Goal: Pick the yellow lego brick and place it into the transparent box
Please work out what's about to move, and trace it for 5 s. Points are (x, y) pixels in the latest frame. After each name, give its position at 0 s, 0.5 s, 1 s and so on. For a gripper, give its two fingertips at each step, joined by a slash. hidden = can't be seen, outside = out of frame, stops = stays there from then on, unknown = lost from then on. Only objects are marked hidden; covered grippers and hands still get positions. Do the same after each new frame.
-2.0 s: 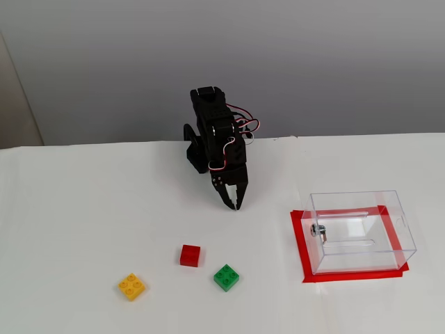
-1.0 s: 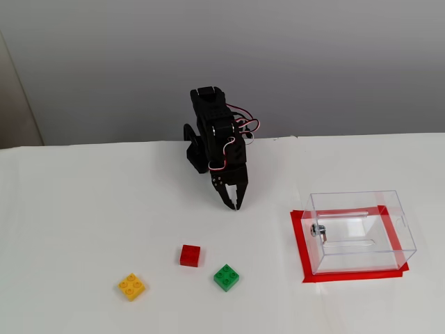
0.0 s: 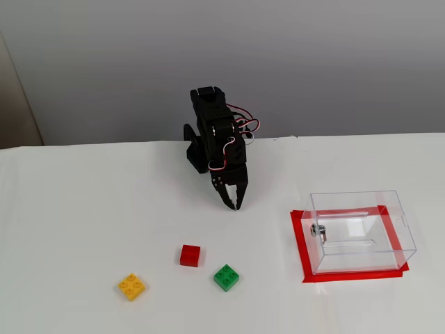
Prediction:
black robot gripper: (234, 209)/(238, 209) (234, 209)/(238, 209) (227, 209)/(238, 208) (208, 206)/(224, 207) (181, 200)/(201, 206) (156, 215)/(174, 224) (131, 242)/(147, 255) (118, 267)/(134, 281) (115, 268)/(133, 286) (116, 269)/(136, 289) (118, 272)/(139, 293)

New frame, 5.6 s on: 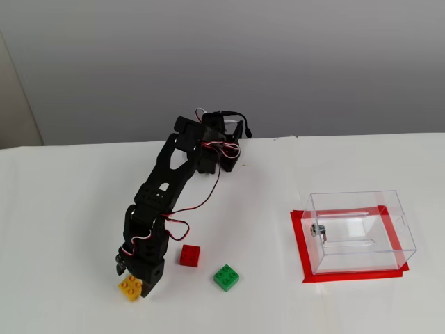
yellow lego brick: (131, 287) (131, 287) (143, 278) (154, 269) (191, 247) (252, 225) (298, 215) (334, 209) (346, 211) (353, 214) (351, 231)
black robot gripper: (120, 275)/(143, 296) (124, 276)/(146, 296) (134, 268)/(156, 286) (145, 261)/(166, 276) (179, 242)/(203, 253) (240, 227)/(266, 226) (286, 222)/(309, 213) (322, 218)/(341, 205) (335, 220)/(352, 205) (343, 223)/(359, 207) (339, 225)/(358, 208)

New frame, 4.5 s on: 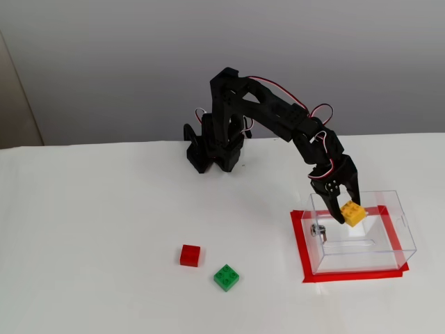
yellow lego brick: (353, 214) (351, 231) (350, 245) (353, 244) (356, 243) stops
black robot gripper: (343, 223)/(359, 207) (339, 225)/(358, 208) (332, 226)/(353, 207) (315, 215)/(330, 203) (298, 205)/(308, 199) (279, 197)/(284, 197) (252, 199)/(257, 199) (225, 201)/(229, 202) (226, 211)/(231, 212) (227, 216)/(231, 216) (226, 211)/(229, 211)

